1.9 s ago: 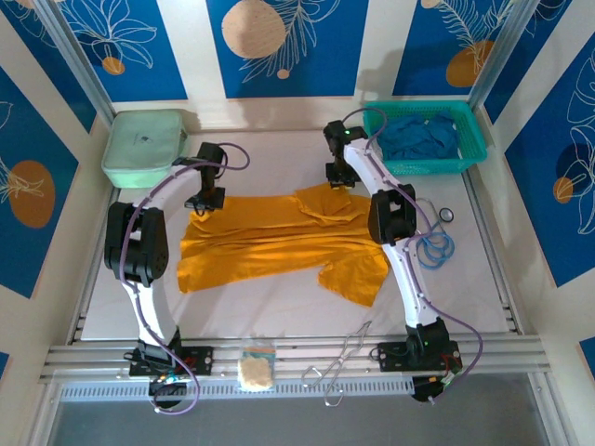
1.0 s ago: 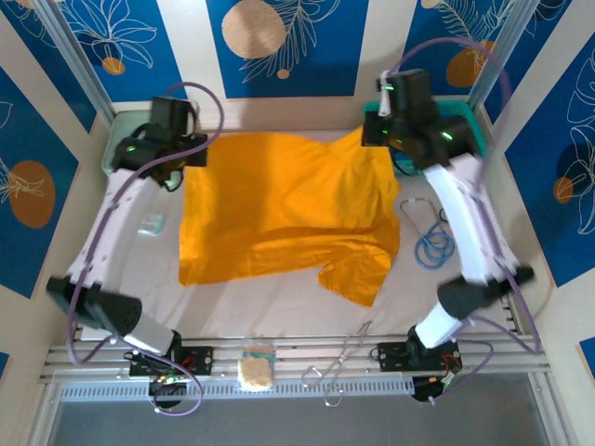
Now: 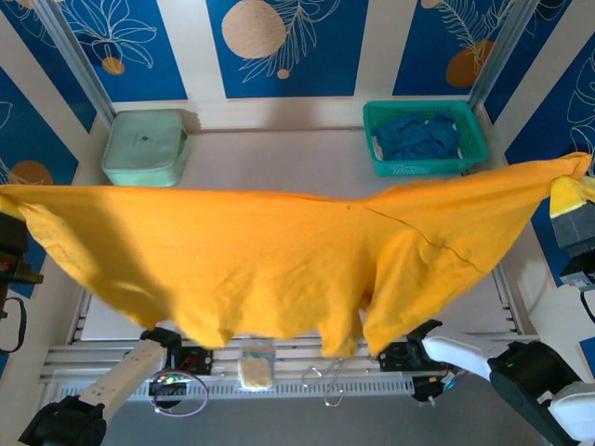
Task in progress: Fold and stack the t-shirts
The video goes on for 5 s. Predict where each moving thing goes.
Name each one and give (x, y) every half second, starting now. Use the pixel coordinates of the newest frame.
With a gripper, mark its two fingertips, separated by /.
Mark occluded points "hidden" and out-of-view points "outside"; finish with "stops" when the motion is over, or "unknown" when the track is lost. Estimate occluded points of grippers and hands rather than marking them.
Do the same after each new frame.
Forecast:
orange t-shirt: (294, 253) (277, 260) (285, 252) (285, 232) (284, 211) (284, 207) (282, 215) (282, 221) stops
robot's left gripper: (3, 188)/(5, 188) (34, 166)/(35, 166) (193, 139)/(193, 139) (196, 143)/(197, 143) (192, 144)/(192, 144) (185, 149)/(185, 150) (181, 152)/(182, 152) (182, 171)/(183, 171) (174, 186)/(191, 188) (147, 157)/(182, 156) (140, 171)/(177, 164)
robot's right gripper: (558, 171)/(558, 171) (504, 144)/(504, 144) (351, 112)/(351, 112) (351, 130)/(351, 130) (357, 123)/(357, 123) (362, 124)/(362, 124) (364, 146)/(364, 146) (362, 169)/(362, 169) (353, 194)/(362, 194) (343, 191)/(360, 189) (326, 177)/(339, 175)

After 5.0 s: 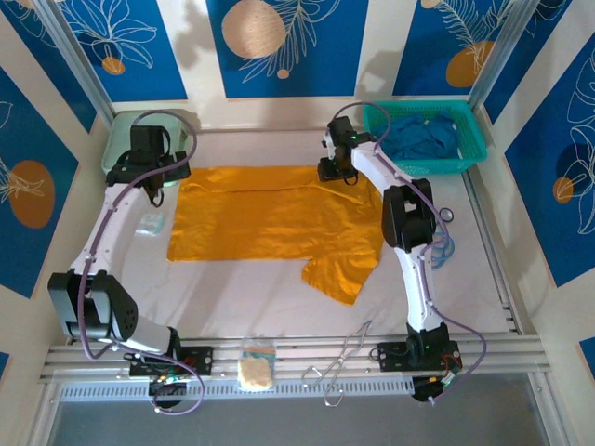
robot's left gripper: (140, 170)/(176, 163) (149, 187)/(185, 181) (150, 188)/(185, 181) (150, 190)/(186, 183) (151, 194)/(187, 188) (154, 196)/(189, 190) (144, 231)/(168, 220) (158, 273)/(171, 261) (164, 269)/(174, 260) (166, 261)/(172, 256) (170, 256)/(170, 255)
robot's right gripper: (326, 177)/(339, 174) (322, 173)/(335, 170) (324, 179)/(332, 177) (325, 178)/(325, 178) (317, 184)/(317, 184) (312, 197)/(321, 197) (352, 209)/(360, 210) (348, 216)/(355, 217) (345, 218)/(352, 219) (345, 220)/(352, 221) (351, 189)/(365, 187)

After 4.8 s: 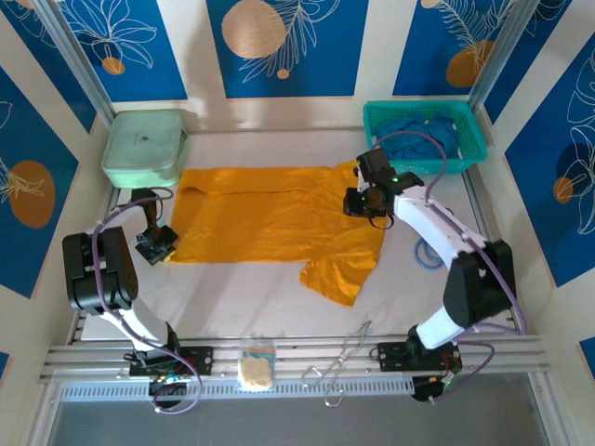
orange t-shirt: (280, 223) (280, 222) (281, 222) (281, 222) (281, 223) (282, 226) (283, 232) (283, 229) (281, 217) (281, 212) (281, 210)
robot's left gripper: (169, 256)/(170, 256) (172, 252)/(172, 251) (172, 249)/(173, 248) (172, 248)/(172, 248) (171, 248)/(172, 247) (171, 247)/(171, 246) (170, 260)/(171, 259) (167, 249)/(167, 248) (167, 233)/(167, 232) (169, 227)/(170, 227) (170, 227)/(171, 227)
robot's right gripper: (349, 209)/(356, 209) (343, 212)/(359, 196) (354, 305)/(351, 283) (351, 312)/(347, 294) (352, 307)/(351, 301) (355, 292)/(355, 292) (365, 297)/(365, 297) (359, 248)/(359, 248) (350, 204)/(350, 204) (345, 192)/(345, 192) (346, 185)/(346, 185)

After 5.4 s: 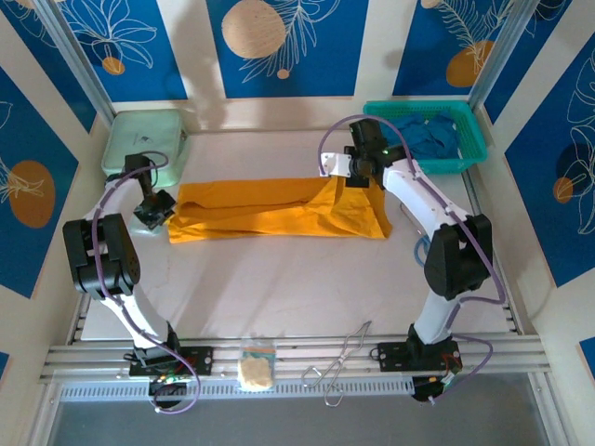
orange t-shirt: (282, 208) (282, 208) (282, 208) (282, 208) (282, 208) (282, 208) (282, 208) (281, 209) (278, 211) (274, 214) (274, 219)
robot's left gripper: (169, 219)/(170, 218) (162, 229)/(180, 213) (159, 235)/(182, 215) (154, 231)/(180, 210) (156, 231)/(184, 212) (156, 231)/(184, 212) (157, 233)/(185, 215) (172, 228)/(200, 216) (211, 192)/(218, 190) (212, 201)/(219, 200) (211, 241)/(219, 241)
robot's right gripper: (348, 170)/(348, 170) (343, 175)/(343, 175) (338, 180)/(343, 169) (334, 185)/(348, 182) (321, 207)/(337, 211) (312, 196)/(325, 200) (291, 174)/(302, 179) (292, 168)/(304, 173) (347, 210)/(347, 210) (358, 218)/(358, 218) (344, 185)/(344, 185)

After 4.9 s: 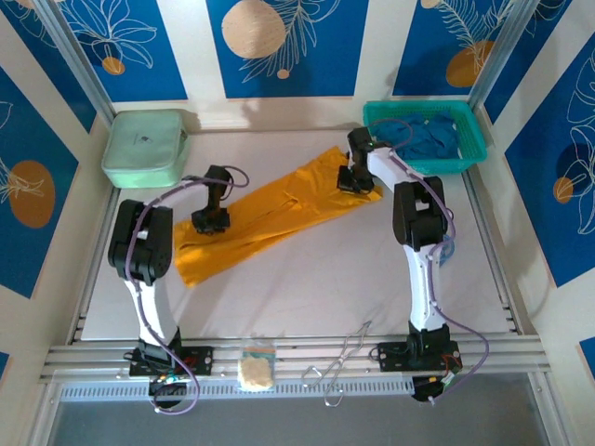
orange t-shirt: (271, 216) (287, 231) (296, 240) (296, 241) (297, 242) (297, 238) (300, 231) (302, 226) stops
robot's left gripper: (210, 233)/(217, 232) (236, 276)/(247, 275) (260, 288)/(276, 287) (241, 242)/(259, 242) (240, 267)/(249, 267) (239, 296)/(246, 296) (249, 304)/(257, 302) (261, 303)/(275, 299) (284, 214)/(299, 214) (286, 196)/(299, 198) (285, 190)/(297, 194)
robot's right gripper: (347, 191)/(347, 191) (331, 173)/(331, 173) (327, 164)/(327, 164) (352, 164)/(352, 164) (329, 205)/(329, 205) (323, 198)/(323, 198) (322, 179)/(322, 179) (323, 179)/(328, 181) (342, 209)/(349, 210) (334, 246)/(341, 246) (335, 250)/(343, 251)

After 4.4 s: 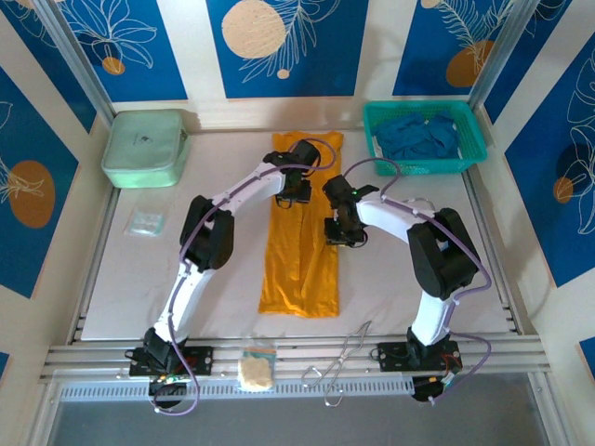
orange t-shirt: (303, 226) (304, 226) (305, 226) (307, 228) (312, 232) stops
robot's left gripper: (290, 197)/(301, 198) (283, 188)/(298, 192) (288, 193)/(295, 196) (289, 190)/(290, 190) (286, 188)/(286, 189) (282, 184)/(294, 191) (253, 127)/(288, 146) (269, 214)/(281, 247) (288, 272)/(279, 304) (294, 288)/(282, 317) (295, 301)/(283, 326)
robot's right gripper: (335, 243)/(342, 243) (335, 249)/(342, 249) (337, 255)/(343, 255) (343, 256)/(344, 256) (353, 260)/(353, 260) (351, 256)/(362, 255) (358, 223)/(375, 210) (371, 310)/(364, 290) (362, 308)/(352, 290) (368, 323)/(355, 304) (365, 325)/(357, 314)

